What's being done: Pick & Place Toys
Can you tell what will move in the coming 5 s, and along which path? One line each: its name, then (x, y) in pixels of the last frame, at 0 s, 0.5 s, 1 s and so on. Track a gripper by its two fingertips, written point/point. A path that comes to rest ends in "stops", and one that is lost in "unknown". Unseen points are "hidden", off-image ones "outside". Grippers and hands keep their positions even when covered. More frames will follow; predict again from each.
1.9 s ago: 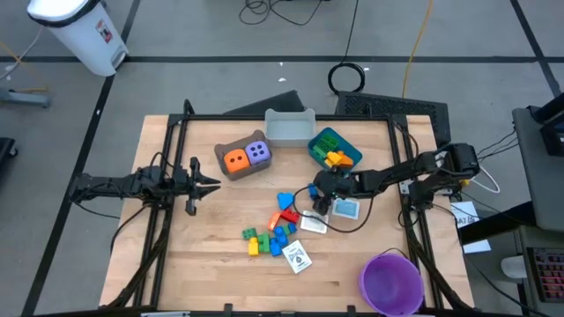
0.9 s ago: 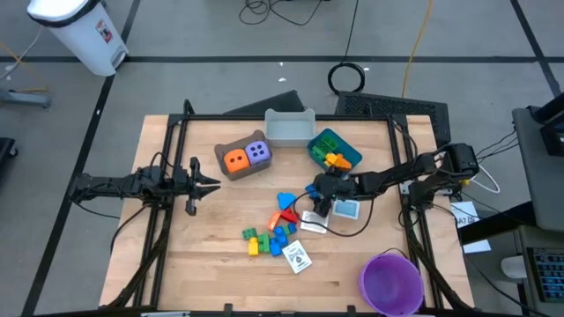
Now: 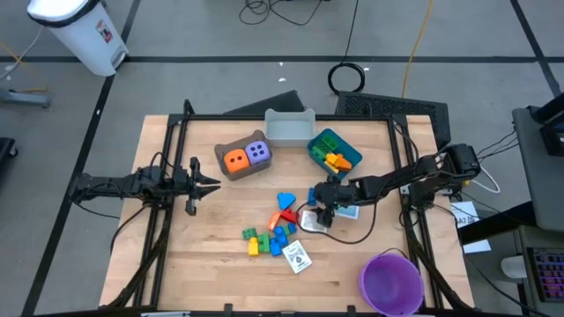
blue toy block: (313, 195) (312, 198) (311, 199) (310, 198) (309, 201) (312, 203) (313, 181) (310, 173) (307, 175) (305, 177) (303, 178)
robot's right gripper: (311, 211)/(314, 197) (308, 212)/(307, 197) (313, 209)/(310, 194) (311, 203)/(306, 190) (313, 208)/(309, 195) (315, 205)/(313, 198) (321, 170)/(323, 163) (322, 165)/(323, 161) (306, 183)/(308, 170) (308, 182)/(310, 171) (310, 187)/(310, 177)

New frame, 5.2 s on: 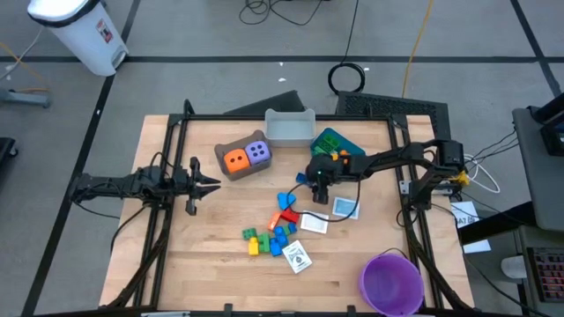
blue toy block: (303, 179) (303, 178) (303, 177) (327, 149) (342, 148) (345, 150) (346, 150) (347, 149) (346, 148) (343, 149) (342, 150)
robot's right gripper: (308, 186)/(310, 176) (306, 186)/(308, 177) (306, 182)/(307, 175) (334, 157)/(337, 150) (350, 156)/(354, 150) (349, 158)/(353, 151) (348, 157)/(355, 147) (344, 178)/(348, 169) (340, 179)/(343, 171) (337, 173)/(337, 172) (337, 174)/(337, 174)

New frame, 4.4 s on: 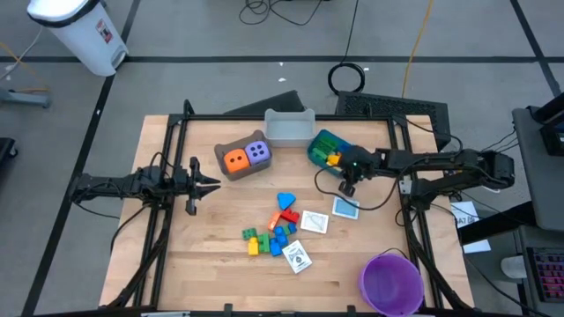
robot's left gripper: (221, 182)/(221, 187) (221, 182)/(221, 187) (221, 182)/(221, 187) (221, 182)/(221, 187) (221, 182)/(221, 187) (221, 182)/(221, 187) (218, 178)/(218, 183) (215, 175)/(214, 180) (215, 173)/(213, 179) (242, 225)/(237, 240) (248, 232)/(248, 243)
robot's right gripper: (338, 174)/(339, 173) (337, 173)/(337, 173) (336, 174)/(336, 174) (331, 173)/(333, 171) (337, 167)/(339, 162) (347, 164)/(348, 161) (355, 170)/(355, 170) (354, 174)/(354, 174) stops

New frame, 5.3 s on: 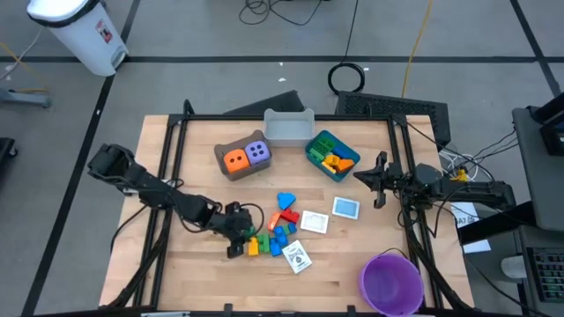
green toy block: (249, 233) (249, 233) (250, 233) (250, 233) (250, 233) (251, 218) (262, 187) (271, 171) (282, 166) (312, 166) (315, 170)
robot's left gripper: (251, 230)/(252, 242) (245, 222)/(248, 238) (245, 228)/(246, 245) (249, 228)/(250, 243) (246, 229)/(248, 239) (245, 217)/(246, 225) (263, 182)/(264, 190) (271, 165)/(273, 174) (283, 161)/(284, 168) (312, 161)/(312, 168) (314, 164)/(314, 171)
robot's right gripper: (354, 175)/(354, 175) (354, 175)/(354, 175) (354, 175)/(354, 175) (354, 175)/(354, 175) (354, 175)/(354, 175) (354, 175)/(354, 175) (354, 175)/(354, 175) (361, 167)/(361, 167) (364, 159)/(364, 158) (339, 171)/(340, 162) (319, 175)/(321, 163)

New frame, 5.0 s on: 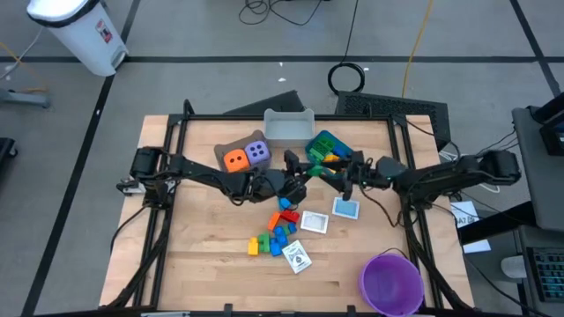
green toy block: (315, 170) (315, 170) (316, 166) (329, 160) (339, 159) (341, 160) stops
robot's left gripper: (314, 164)/(314, 171) (314, 165)/(314, 172) (314, 163)/(314, 173) (306, 165)/(307, 182) (288, 153)/(291, 164) (289, 155)/(291, 167) (290, 160)/(292, 171) (283, 188)/(284, 204) (274, 209)/(279, 221) (267, 210)/(273, 222) (260, 207)/(265, 218)
robot's right gripper: (319, 175)/(321, 163) (309, 177)/(310, 167) (309, 171)/(310, 168) (320, 156)/(322, 152) (338, 155)/(342, 152) (337, 153)/(346, 146) (328, 172)/(331, 159) (328, 181)/(329, 166) stops

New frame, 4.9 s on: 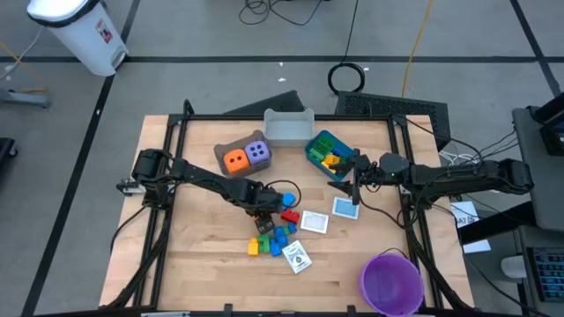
orange toy block: hidden hidden hidden (303, 180) (307, 182) (311, 183) (315, 176) (318, 169) (336, 153) (339, 154) (336, 158)
robot's left gripper: (260, 206)/(265, 218) (260, 213)/(263, 220) (259, 209)/(261, 214) (299, 182)/(300, 187) (311, 181)/(312, 187) (311, 183)/(312, 189) (311, 183)/(312, 190) (298, 167)/(302, 186) (300, 170)/(304, 189) stops
robot's right gripper: (328, 181)/(329, 167) (328, 181)/(329, 167) (328, 181)/(329, 167) (327, 182)/(328, 167) (317, 188)/(316, 172) (310, 191)/(310, 177) (310, 187)/(309, 182) (314, 177)/(314, 172) (334, 151)/(337, 148) (337, 152)/(342, 148) (327, 165)/(333, 154)

